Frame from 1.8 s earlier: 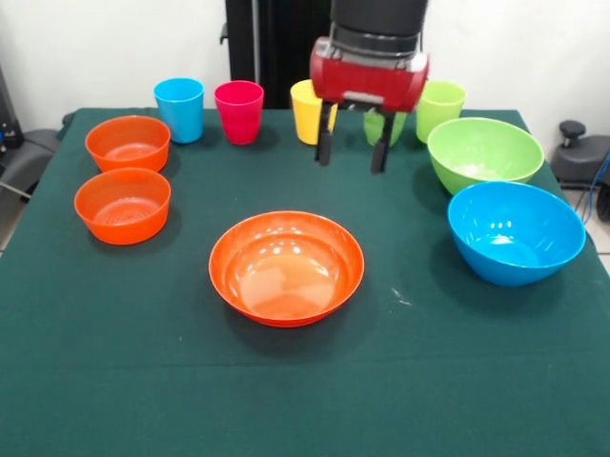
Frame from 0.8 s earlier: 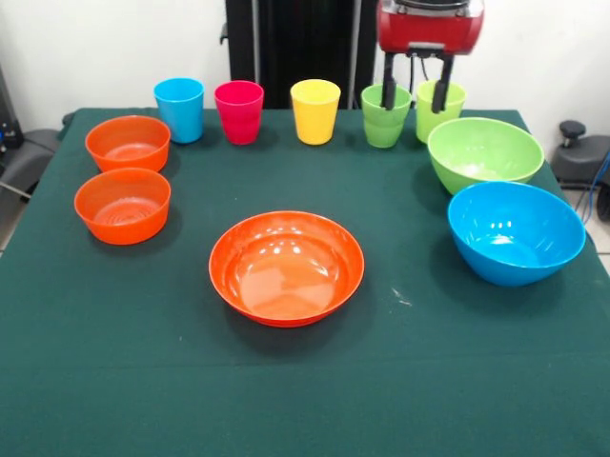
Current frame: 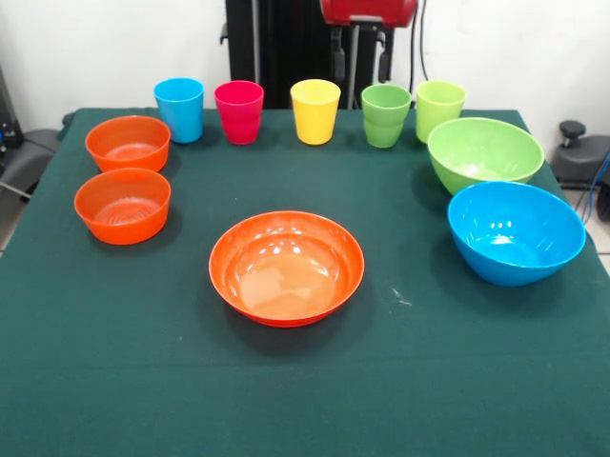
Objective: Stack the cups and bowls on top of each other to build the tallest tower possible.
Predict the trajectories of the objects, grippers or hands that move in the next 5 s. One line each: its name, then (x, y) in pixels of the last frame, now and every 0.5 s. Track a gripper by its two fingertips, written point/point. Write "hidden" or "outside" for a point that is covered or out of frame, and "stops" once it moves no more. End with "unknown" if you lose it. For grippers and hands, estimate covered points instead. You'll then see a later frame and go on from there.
gripper: (381, 81)/(347, 79) (392, 70)/(358, 68) (388, 67)/(354, 66) (364, 68)/(330, 66) (354, 68)/(319, 66) (351, 69)/(317, 68) (346, 76)/(313, 75) (332, 69)/(300, 67) (332, 70)/(301, 70) (343, 78)/(313, 78) (345, 87)/(315, 88)

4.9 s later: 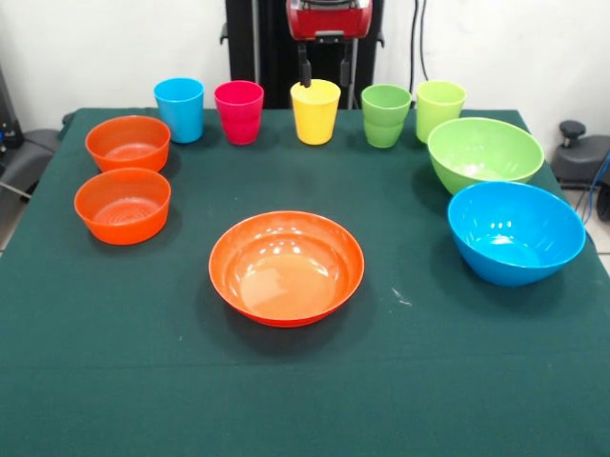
gripper: (345, 85)/(315, 86) (344, 91)/(315, 92) (341, 93)/(313, 94) (345, 95)/(316, 96) (346, 106)/(317, 107) (346, 113)/(317, 114) (336, 111)/(307, 111) (322, 91)/(293, 90) (328, 73)/(299, 72) (316, 59)/(289, 59) (315, 58)/(289, 58)

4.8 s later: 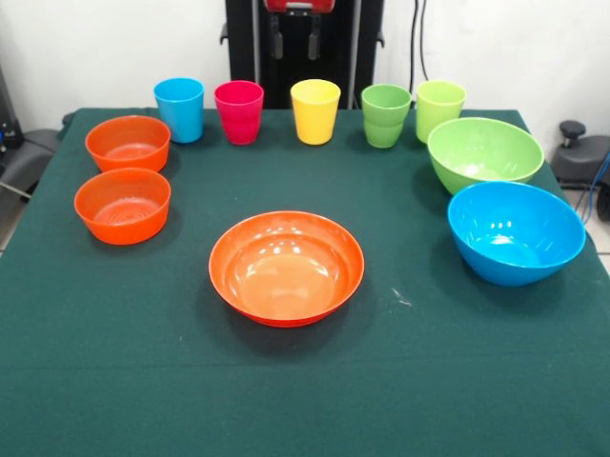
gripper: (313, 58)/(287, 57) (315, 56)/(289, 55) (308, 50)/(283, 49) (311, 60)/(286, 59) (309, 60)/(284, 59) (310, 60)/(285, 59) (307, 57)/(282, 56) (303, 56)/(278, 54) (307, 57)/(281, 56) (308, 63)/(282, 63) (308, 81)/(283, 81)

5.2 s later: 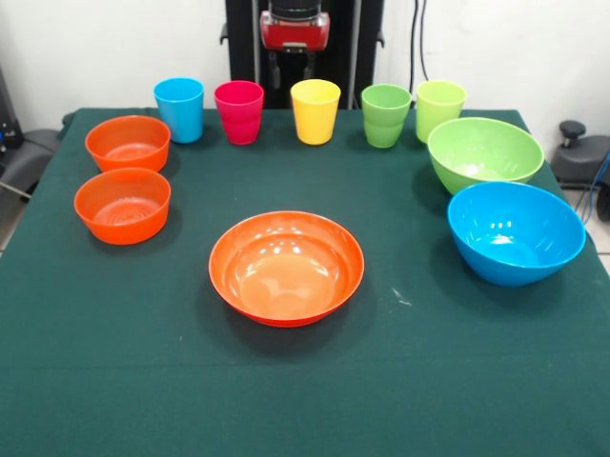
gripper: (308, 88)/(283, 88) (309, 101)/(285, 100) (302, 99)/(278, 98) (287, 79)/(261, 77) (291, 67)/(264, 64) (296, 68)/(269, 66) (306, 71)/(279, 70) (313, 75)/(286, 73) (324, 87)/(298, 86) (313, 91)/(287, 90) (313, 94)/(288, 92)

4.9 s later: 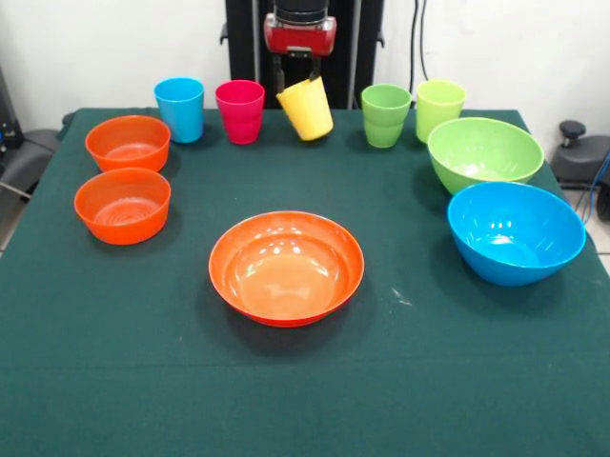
yellow cup: (306, 109) (315, 110) (320, 112) (333, 113) (335, 113) (331, 115) (330, 115) (331, 115) (331, 115) (332, 113) (343, 105)
gripper: (313, 94)/(288, 92) (297, 93)/(297, 93) (295, 92)/(295, 92) (304, 93)/(284, 91) (307, 93)/(280, 91) (306, 90)/(279, 87) (318, 89)/(291, 86) (323, 89)/(296, 86) (328, 92)/(302, 89) (337, 94)/(311, 93) (335, 94)/(323, 93)

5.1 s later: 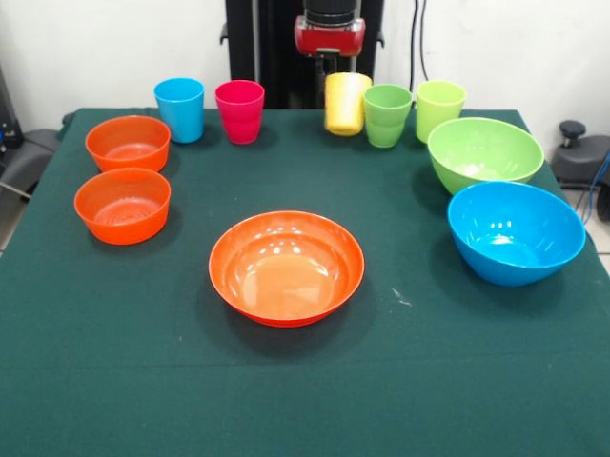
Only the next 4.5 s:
yellow cup: (346, 103) (344, 104) (340, 105) (329, 104) (335, 101) (359, 106) (372, 116) (370, 120) (366, 119) (364, 121)
gripper: (331, 93)/(327, 93) (328, 93)/(328, 93) (327, 94)/(327, 94) (312, 90)/(312, 90) (318, 86)/(318, 86) (344, 89)/(344, 89) (356, 98)/(356, 98) (356, 103)/(356, 103) (351, 99)/(351, 99) (348, 104)/(348, 104)

